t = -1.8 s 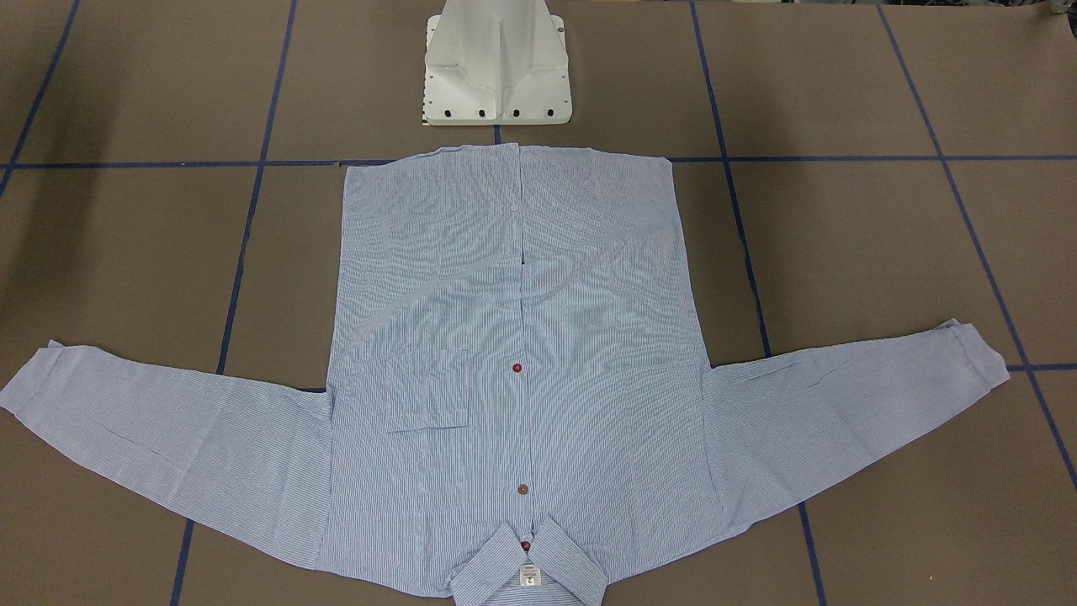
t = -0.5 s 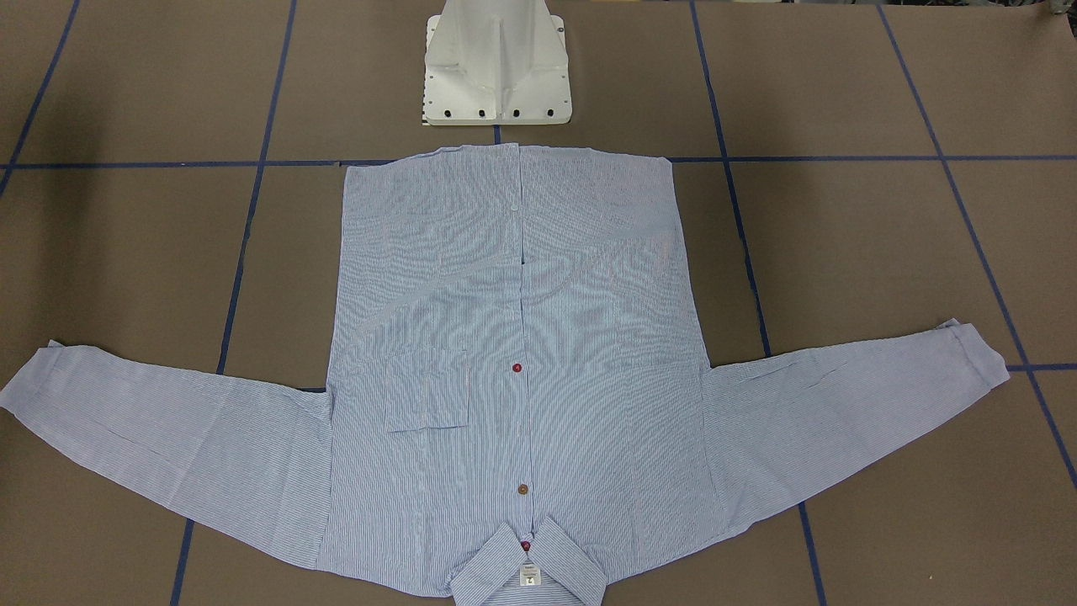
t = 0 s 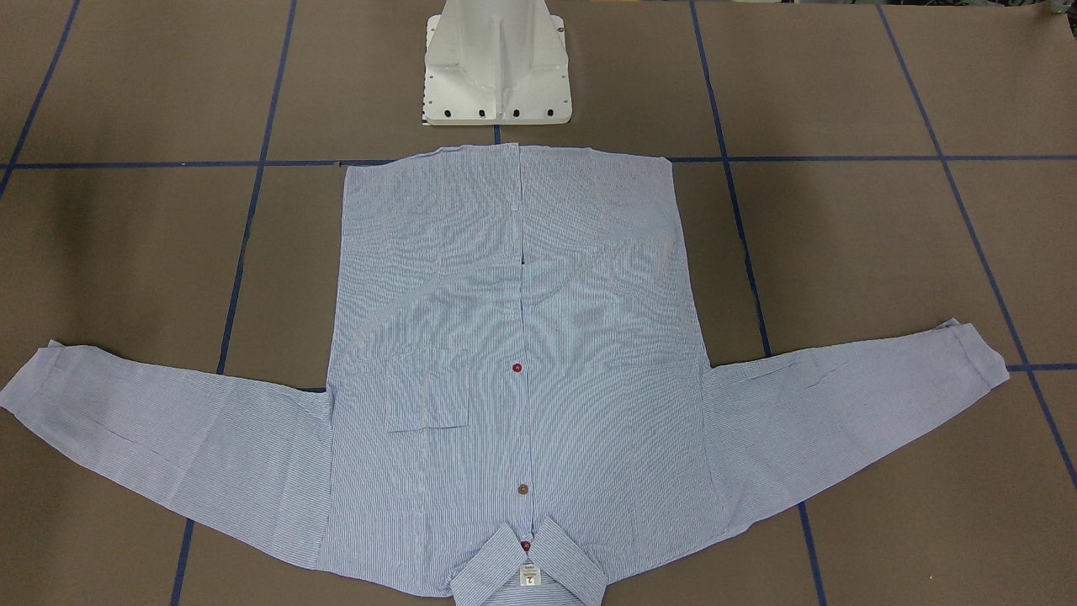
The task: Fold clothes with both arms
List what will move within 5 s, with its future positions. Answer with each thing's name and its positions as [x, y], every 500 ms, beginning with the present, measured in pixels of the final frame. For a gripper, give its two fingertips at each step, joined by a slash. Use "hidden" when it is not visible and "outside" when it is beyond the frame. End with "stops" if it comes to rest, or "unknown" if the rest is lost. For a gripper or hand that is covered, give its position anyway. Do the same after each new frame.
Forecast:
robot's right gripper: outside [32, 301]/outside [85, 316]/[30, 322] [84, 325]/[47, 330] [67, 336]/[37, 340] [52, 345]/[21, 349] [50, 349]/[21, 352] [51, 352]/[24, 355] [53, 354]/[28, 357] stops

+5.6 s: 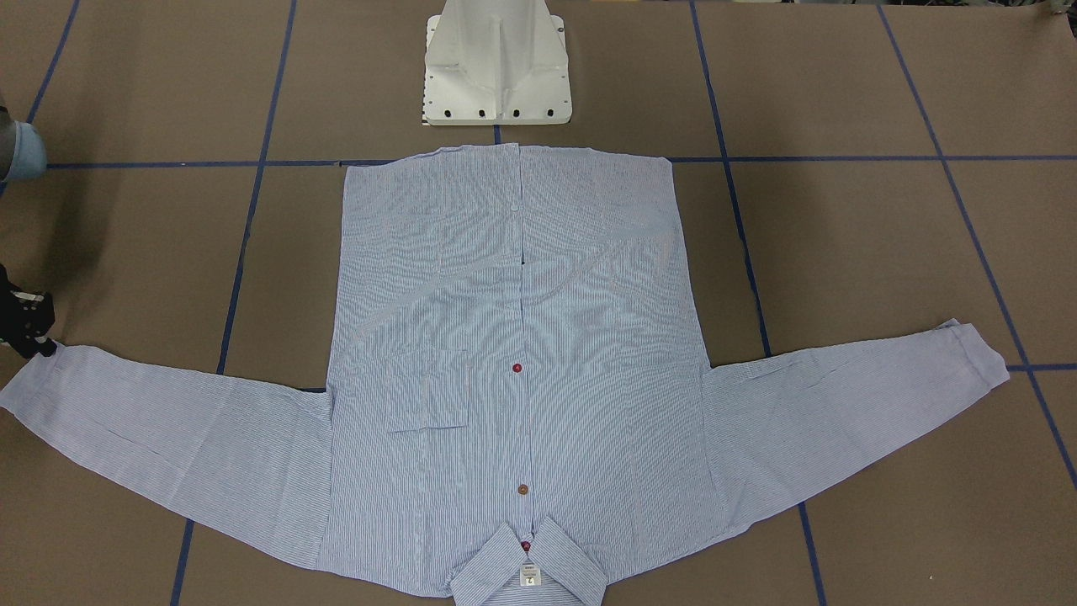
blue striped shirt: [515, 387] [515, 387] [515, 387] [516, 387] [520, 388] [529, 388] [547, 387] [565, 386] stops
robot's right gripper: [51, 353]/[33, 355] [52, 352]/[32, 354] [53, 351]/[35, 353] [46, 352]/[46, 352] [70, 354]/[70, 355] [192, 386]/[192, 386] [417, 400]/[417, 400] [570, 379]/[570, 379] [615, 356]/[612, 356] [666, 352]/[618, 353] [649, 383]/[578, 385]

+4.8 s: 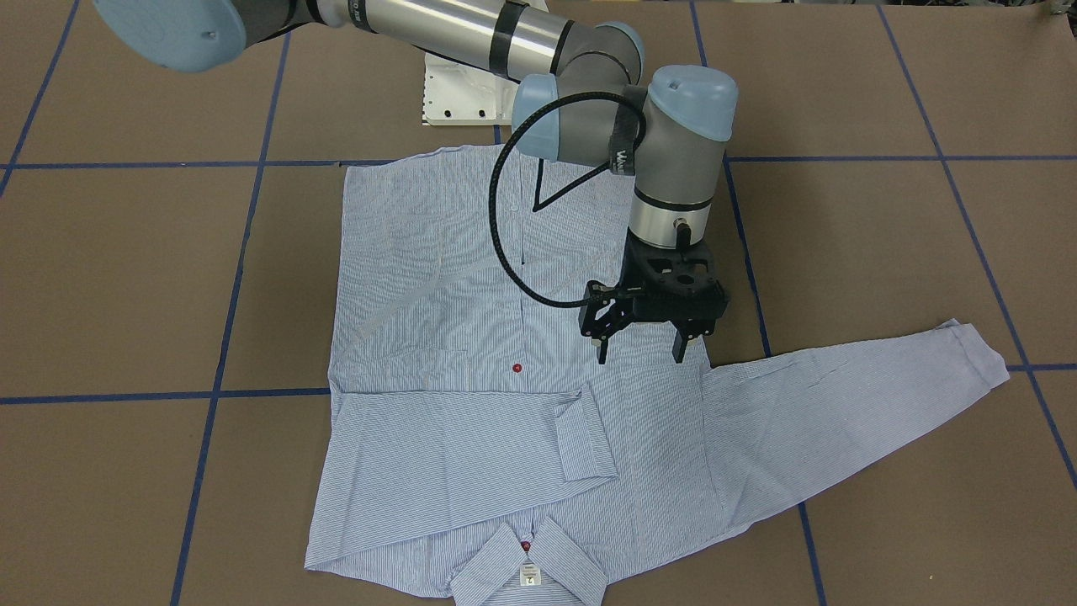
robot's left gripper: outside outside outside outside/[1047, 305] [1053, 326]/[996, 315] [1003, 329]/[950, 320] [980, 331]/[933, 323] [957, 336]/[929, 331] [943, 334]/[941, 333] [926, 319]/[926, 319] [905, 318]/[904, 318]
robot's right gripper: [672, 361]/[602, 362] [580, 432]/[504, 440] [348, 453]/[264, 472] [100, 390]/[10, 417] [13, 315]/outside stops

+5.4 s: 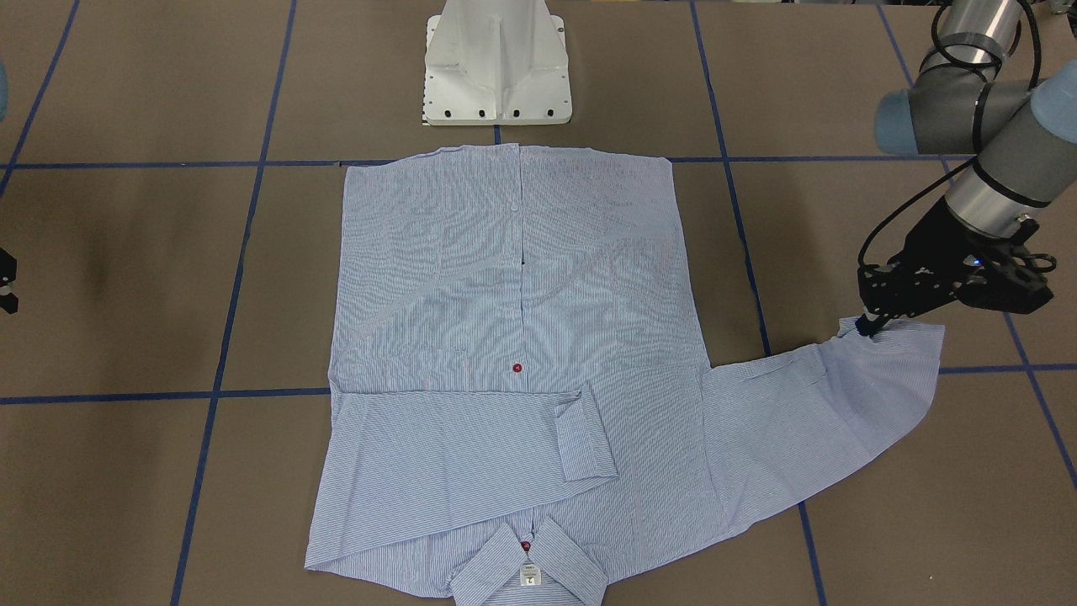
blue striped shirt: [560, 385] [547, 383] [533, 381] [524, 380] stops
robot's left gripper: [859, 332]/[859, 332] [705, 346]/[704, 346] [567, 372]/[566, 372] [486, 361]/[486, 362] [458, 345]/[456, 346] [450, 320]/[394, 324] [469, 306]/[402, 306] [560, 256]/[496, 249] [652, 206]/[592, 193] [709, 191]/[652, 179] [721, 172]/[668, 161]
robot's right gripper: [13, 309]/outside [14, 310]/outside [15, 310]/outside [15, 310]/outside [14, 311]/outside [18, 310]/outside [68, 302]/outside [185, 247]/[114, 256] [285, 193]/[223, 196] [331, 171]/[273, 173] [337, 168]/[280, 170]

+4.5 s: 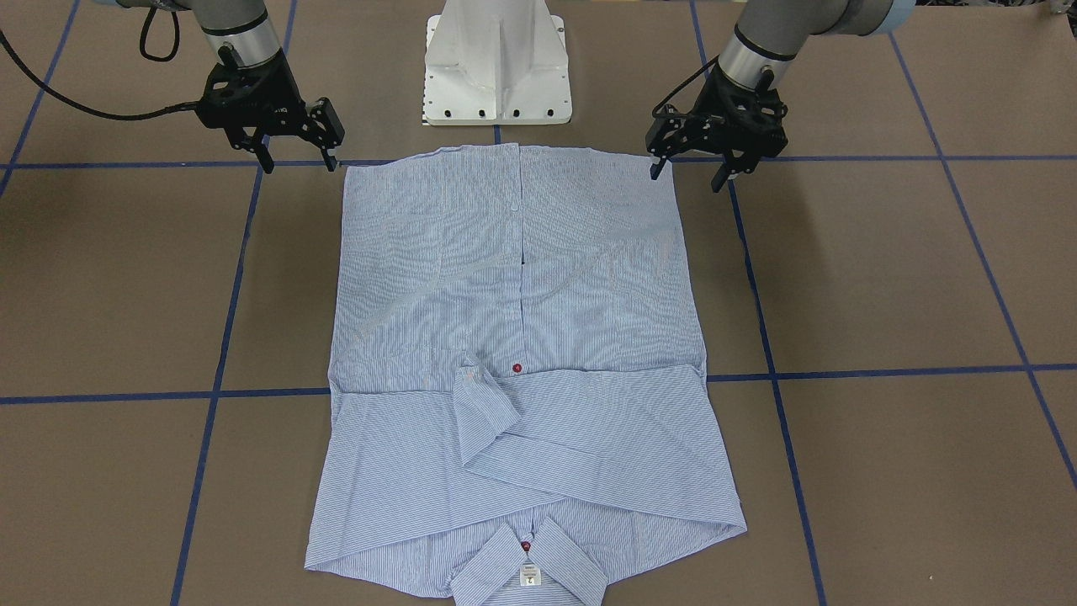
robot's left gripper: [711, 190]/[655, 178] [721, 170]/[668, 160] [710, 155]/[660, 148] [709, 159]/[661, 152] [691, 169]/[646, 163] [676, 176]/[647, 172] [677, 174]/[648, 170] [674, 171]/[650, 169] [668, 169]/[652, 168] [656, 164]/[656, 164] [654, 161]/[654, 161]

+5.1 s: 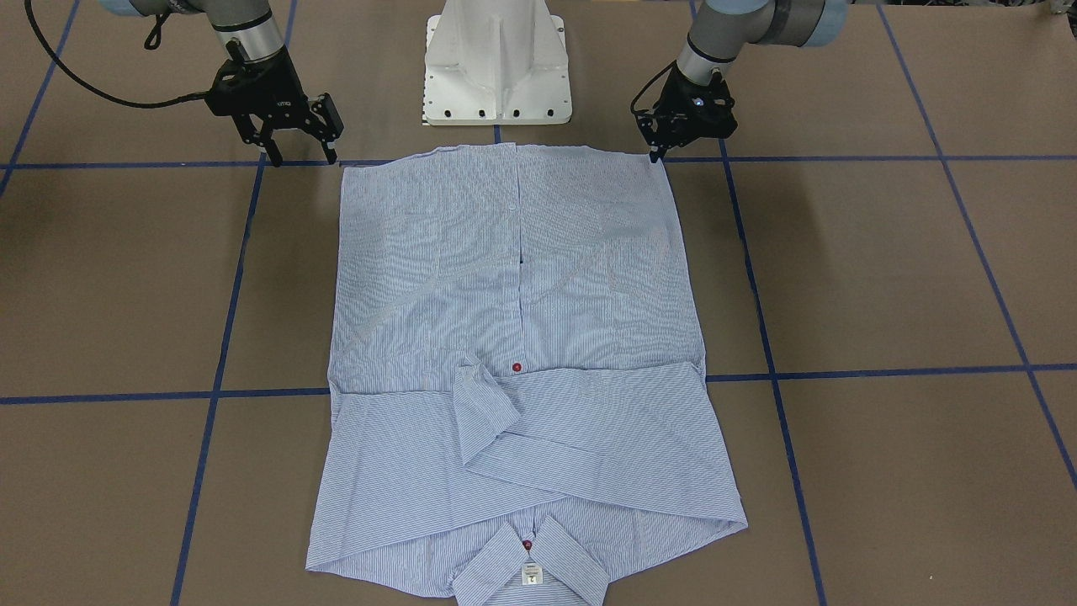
blue striped shirt: [520, 377] [520, 376] [520, 376] [520, 375] [520, 375] [518, 359] [513, 312] [507, 265] [507, 261] [511, 287] [513, 303]
robot's left gripper: [654, 161]/[653, 161] [651, 156]/[650, 156] [649, 154]/[648, 154] [649, 154]/[648, 154] [648, 150]/[647, 150] [646, 147]/[646, 146] [633, 98]/[633, 98] [633, 15]/[633, 15] [635, 72]/[635, 72] [650, 164]/[650, 164] [677, 211]/[676, 212]
robot's right gripper: [332, 164]/[282, 166] [336, 165]/[308, 165] [347, 174]/[328, 174] [357, 174]/[338, 174] [356, 174]/[344, 174] [353, 170]/[353, 170] [355, 119]/[355, 119] [323, 26]/[323, 26] [335, 89]/[335, 89] [333, 164]/[333, 164] [330, 246]/[330, 246]

